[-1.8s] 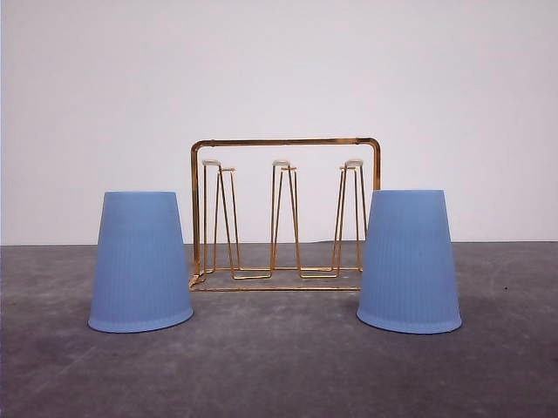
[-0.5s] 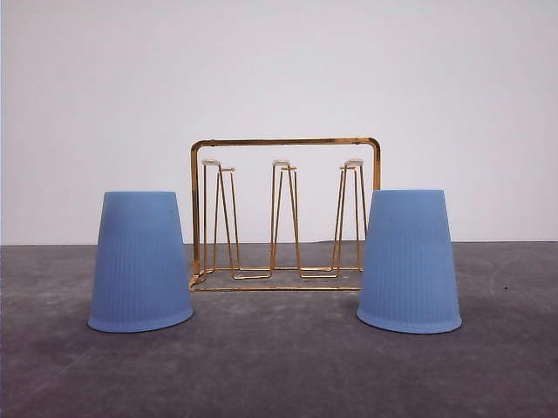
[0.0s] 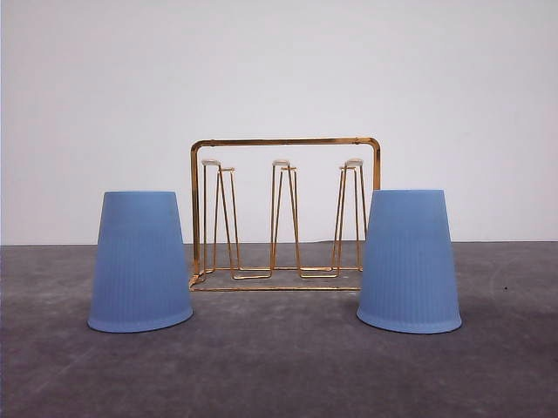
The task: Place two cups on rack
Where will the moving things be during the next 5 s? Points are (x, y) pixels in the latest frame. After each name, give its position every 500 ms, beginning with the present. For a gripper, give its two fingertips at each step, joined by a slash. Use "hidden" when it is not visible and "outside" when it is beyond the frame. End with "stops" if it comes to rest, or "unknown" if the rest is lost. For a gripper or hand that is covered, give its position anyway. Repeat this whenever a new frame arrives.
blue ribbed cup: (140, 262) (140, 262) (140, 262) (140, 262) (146, 253) (152, 154) (168, 95) (194, 135) (208, 195) (208, 207) (207, 207)
robot's left gripper: outside (14, 53)/(41, 18) (105, 149)/(145, 129) (154, 232)/(194, 219) (166, 248)/(188, 243) (158, 174)/(182, 164) (169, 77)/(192, 68) (201, 128)/(224, 121) (207, 207)/(248, 197) (168, 150)/(200, 136) (86, 194)/(124, 175)
robot's right gripper: outside (538, 35)/outside (530, 21)/outside (530, 21)/outside (530, 21)/outside (530, 21)/outside (530, 21)/outside (530, 21)/outside (530, 21)/outside (526, 25)/outside (449, 113)/(485, 131)

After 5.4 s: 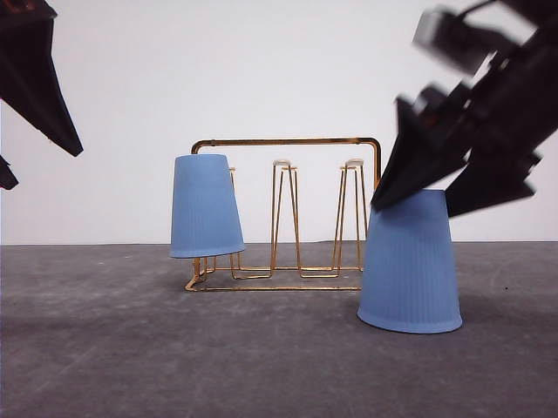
blue ribbed cup: (409, 262) (399, 171) (389, 74) (372, 133) (360, 201) (358, 206) stops
robot's left gripper: (41, 182)/(83, 159) (41, 181)/(84, 157) (41, 181)/(84, 156) (40, 182)/(84, 157) (36, 183)/(80, 159) (35, 183)/(79, 159) (22, 193)/(65, 173) (40, 184)/(44, 182) (71, 159)/(71, 159) (37, 141)/(37, 141) outside
robot's right gripper: (375, 203)/(415, 215) (380, 215)/(408, 226) (362, 50)/(389, 60) (335, 121)/(360, 128) (320, 198)/(364, 205) (377, 135)/(423, 147) (427, 158)/(474, 174) (482, 194)/(487, 197) (482, 191)/(483, 191) stops

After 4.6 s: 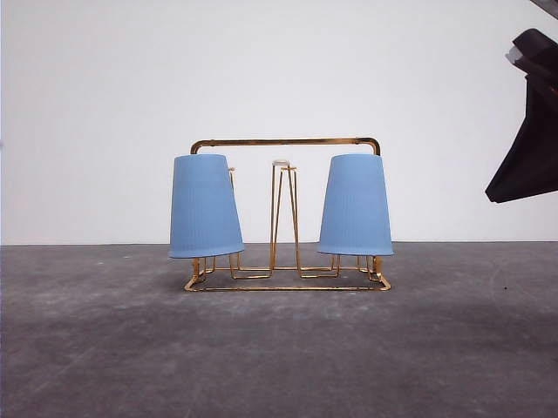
robot's right gripper: (481, 190)/(483, 191) (481, 190)/(483, 191) (481, 189)/(482, 190) (481, 189)/(482, 190) (539, 159)/(541, 160) outside outside stops

